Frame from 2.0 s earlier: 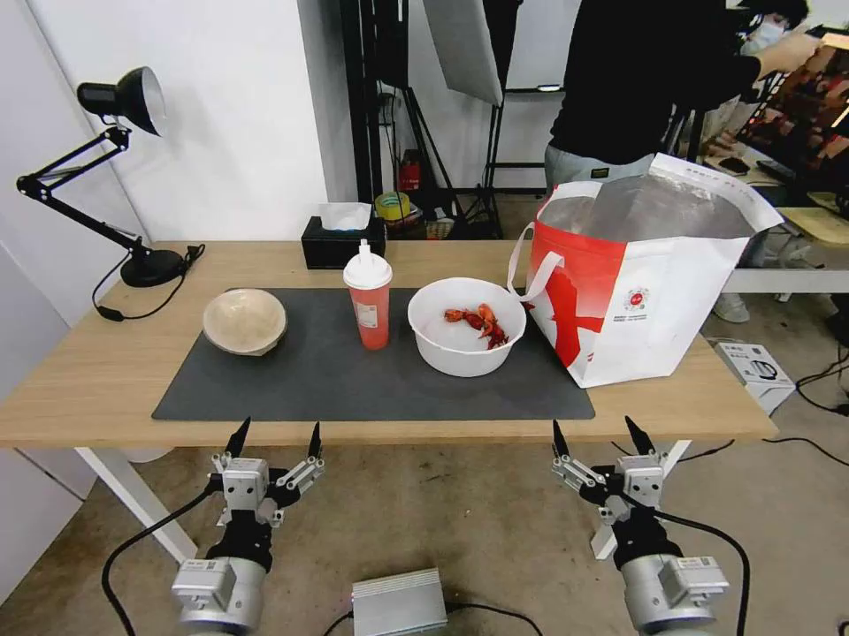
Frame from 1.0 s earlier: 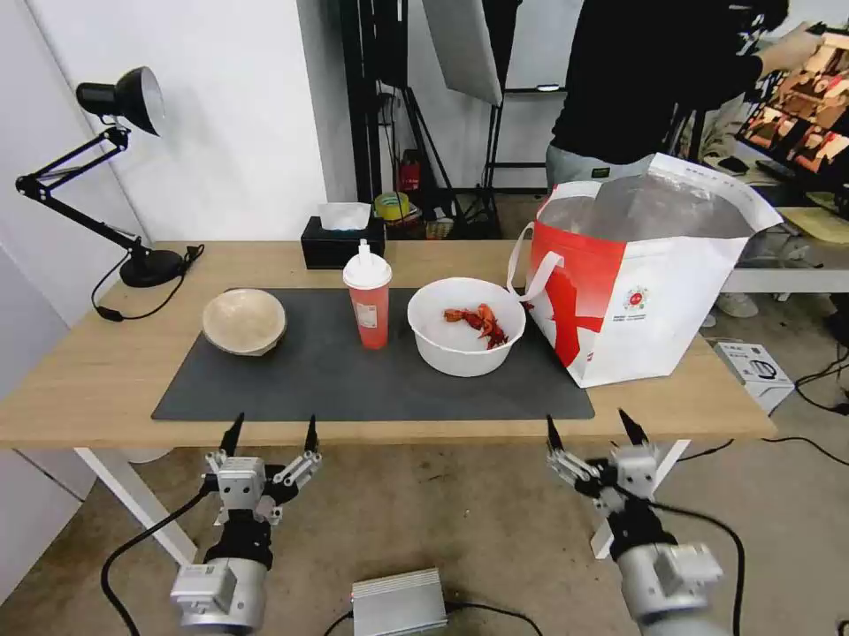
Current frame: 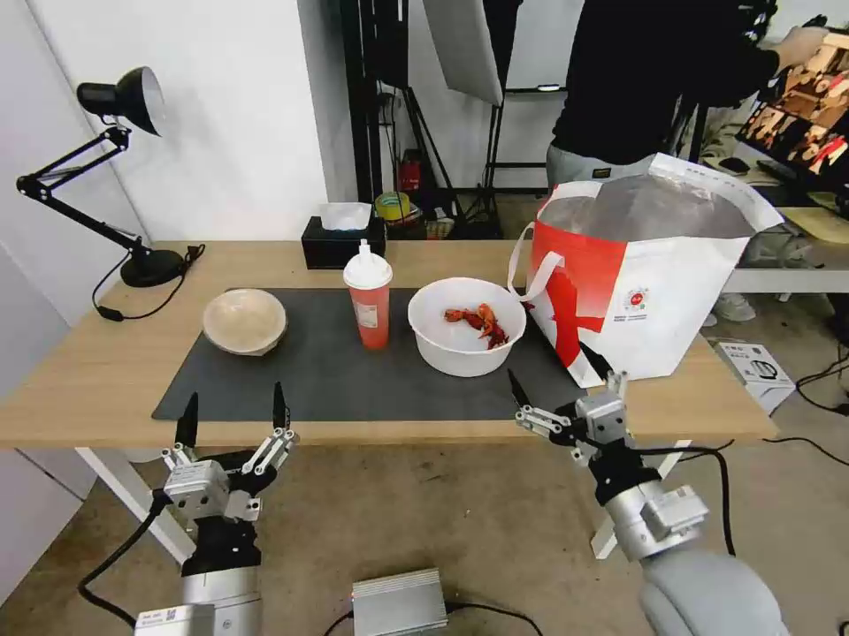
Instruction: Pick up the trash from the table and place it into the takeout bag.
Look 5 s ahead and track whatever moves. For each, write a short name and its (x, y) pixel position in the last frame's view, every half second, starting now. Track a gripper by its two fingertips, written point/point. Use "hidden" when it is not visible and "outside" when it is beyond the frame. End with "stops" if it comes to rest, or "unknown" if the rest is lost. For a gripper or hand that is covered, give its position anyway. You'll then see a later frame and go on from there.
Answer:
robot's left gripper: (193, 400)/(279, 387) (205, 409)/(287, 396) (200, 418)/(282, 403) (194, 426)/(275, 407) (192, 430)/(273, 410) stops
robot's right gripper: (586, 349)/(514, 375) (553, 314)/(492, 353) (500, 307)/(453, 348) (474, 305)/(436, 346) (464, 301)/(434, 343) (466, 305)/(437, 346) (462, 307)/(432, 348) (467, 318)/(438, 359) (467, 325)/(441, 362) (460, 340)/(449, 355) (450, 348)/(450, 348)

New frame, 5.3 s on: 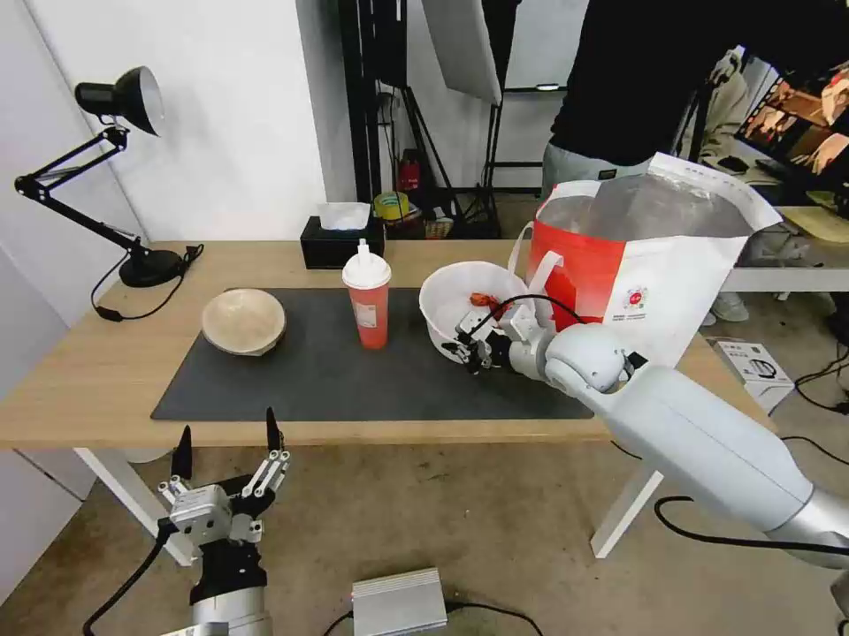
white plastic bowl with food scraps: (476, 313) (481, 317) (474, 324) (473, 322) (484, 295) (494, 264) (503, 223) (511, 183) (528, 154) (557, 141) (586, 128)
robot's left gripper: (186, 433)/(271, 412) (183, 433)/(269, 411) (182, 433)/(268, 411) (176, 433)/(263, 409) (178, 433)/(264, 410) (180, 433)/(267, 411) (175, 436)/(261, 412) stops
robot's right gripper: (445, 347)/(445, 348) (444, 330)/(444, 330) (436, 351)/(436, 351) (424, 356)/(424, 357) (431, 335)/(431, 336) (449, 284)/(448, 284) (466, 185)/(465, 185) (468, 148)/(468, 148) (486, 136)/(486, 136) (521, 128)/(521, 128) (553, 106)/(553, 106)

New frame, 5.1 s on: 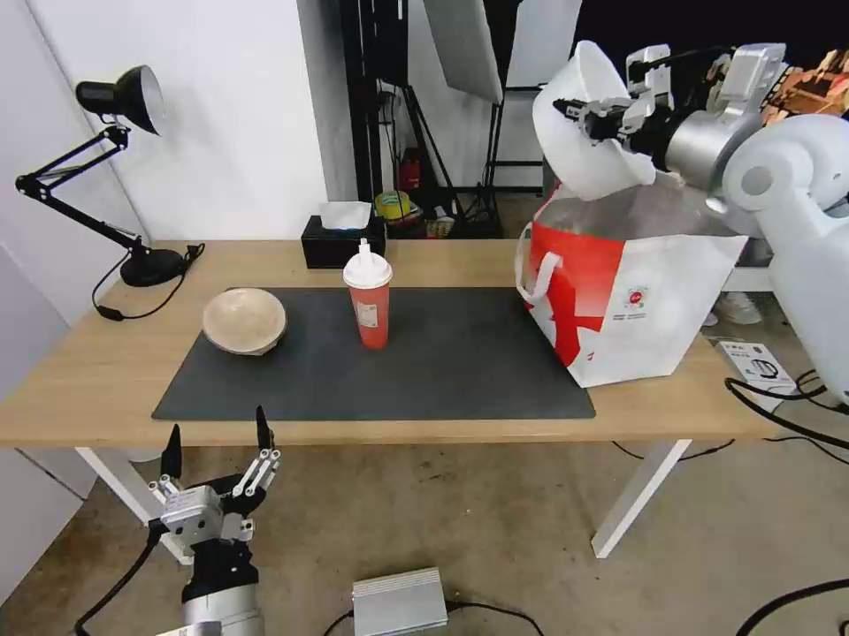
white plastic bowl with food scraps: (592, 126) (591, 155) (589, 183) (584, 211) (575, 237) hidden hidden hidden hidden hidden hidden
robot's right gripper: (557, 102)/(557, 102) (558, 115)/(558, 115) (559, 171)/(559, 171) (558, 187)/(558, 187) (582, 184)/(558, 185) (621, 190)/(568, 195) (624, 186)/(569, 193) (640, 119)/(574, 128) (624, 166)/(549, 184) (604, 285)/(526, 296) (612, 369)/(531, 372)

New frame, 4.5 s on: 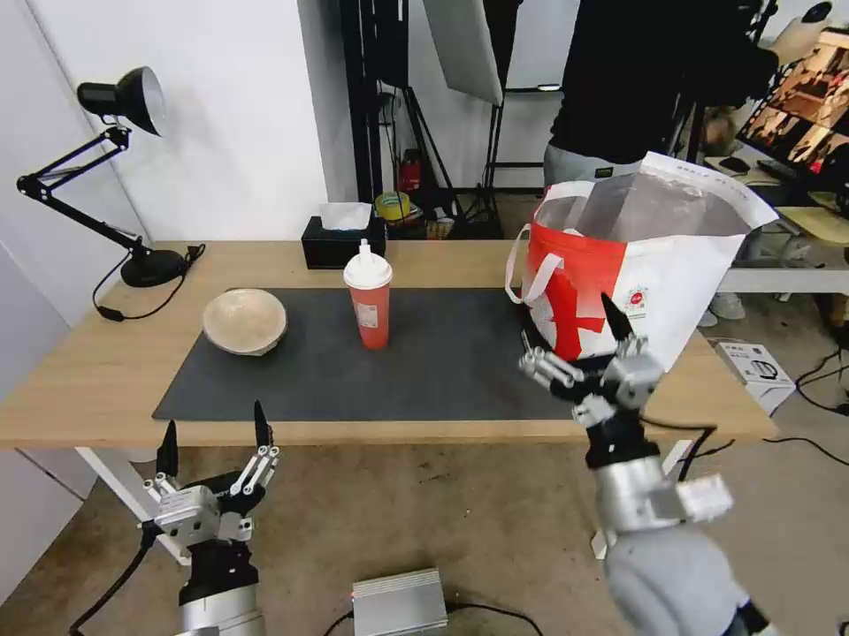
robot's left gripper: (172, 429)/(260, 406) (175, 429)/(262, 406) (169, 432)/(257, 408) (165, 433)/(254, 409) (159, 433)/(249, 408) (160, 434)/(250, 409) (161, 434)/(251, 409) (162, 436)/(252, 412) (156, 440)/(248, 414) stops
robot's right gripper: (604, 285)/(526, 296) (612, 369)/(531, 372) (600, 405)/(520, 411) (591, 424)/(512, 430) (597, 435)/(517, 438) (597, 435)/(517, 438) (571, 351)/(496, 368) (509, 319)/(443, 358) (446, 295)/(391, 333) (425, 291)/(374, 325) (436, 288)/(386, 319)

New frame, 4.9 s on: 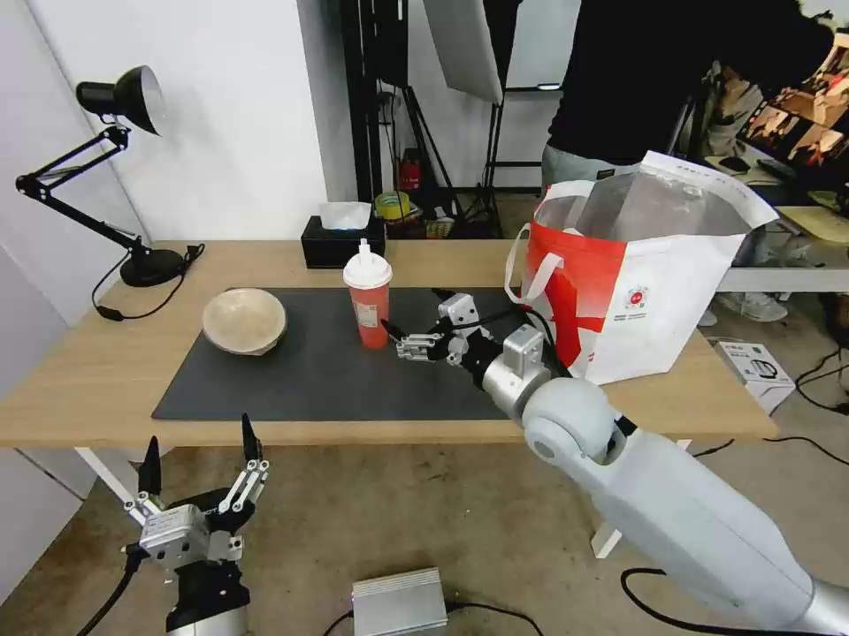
red drink cup with white lid: (370, 298) (370, 298) (370, 298) (370, 298) (370, 298) (370, 298) (370, 298) (376, 288) (387, 272) (398, 256) (434, 228)
robot's right gripper: (434, 290)/(384, 321) (437, 285)/(388, 310) (417, 289)/(371, 311) (412, 290)/(367, 312) (401, 284)/(357, 305) (394, 288)/(350, 309) (394, 290)/(351, 309) (387, 294)/(350, 310) (369, 294)/(354, 300) (378, 272)/(375, 273) (422, 238)/(419, 239)

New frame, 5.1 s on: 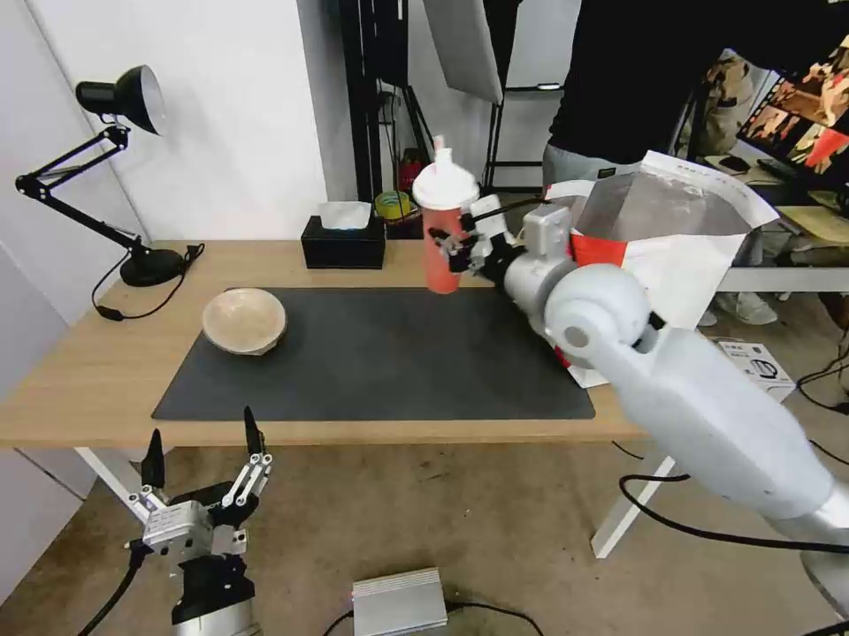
red drink cup with white lid: (444, 221) (508, 163) (576, 113) (623, 102) (632, 129) (631, 165) (630, 201) (626, 223) (618, 248) hidden hidden
robot's left gripper: (155, 438)/(249, 412) (160, 437)/(253, 411) (168, 437)/(259, 413) (170, 434)/(260, 410) stops
robot's right gripper: (434, 230)/(431, 231) (499, 173)/(495, 174) (558, 126)/(554, 127) (612, 105)/(608, 105) (639, 153)/(635, 154) (640, 184)/(636, 185) (631, 203)/(628, 204) (644, 208)/(614, 218) (675, 205)/(612, 225) (687, 197)/(622, 221) (680, 192)/(615, 216)

